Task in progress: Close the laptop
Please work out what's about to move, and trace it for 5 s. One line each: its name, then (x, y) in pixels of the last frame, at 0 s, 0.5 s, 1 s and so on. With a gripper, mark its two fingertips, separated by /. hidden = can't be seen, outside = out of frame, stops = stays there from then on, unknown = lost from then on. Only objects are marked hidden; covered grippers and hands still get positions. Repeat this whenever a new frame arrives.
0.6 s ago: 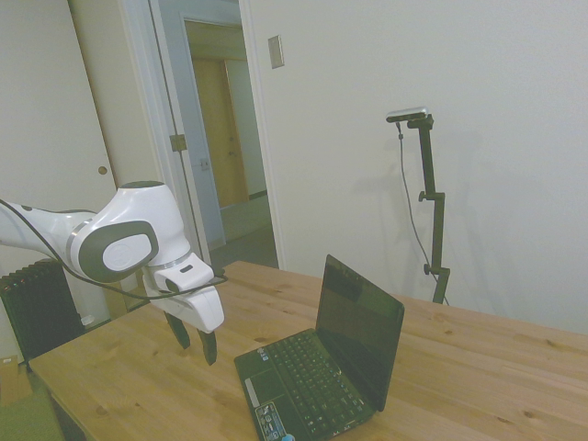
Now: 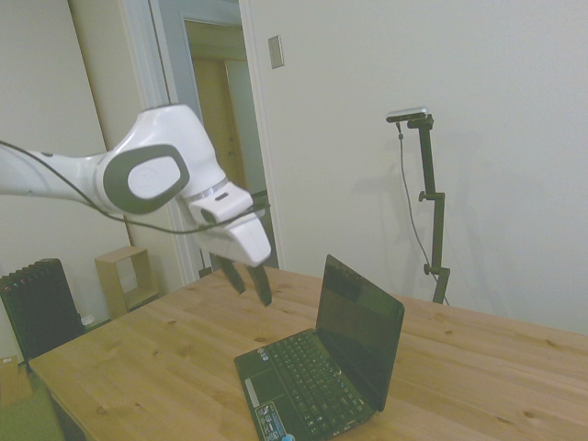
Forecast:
black laptop: (322, 359) (322, 359) (322, 359) (322, 359) (322, 359) (322, 359) (322, 359) (321, 359) (319, 358) (315, 365) (309, 375)
gripper: (267, 302)/(243, 292) (348, 256)/(321, 246) (429, 269)/(398, 252) (434, 289)/(404, 270) (404, 288)/(378, 270) (387, 304)/(368, 286) (386, 300)/(375, 289) (379, 295)/(378, 293) (358, 285)/(358, 285) (327, 289)/(327, 289) (284, 315)/(284, 315)

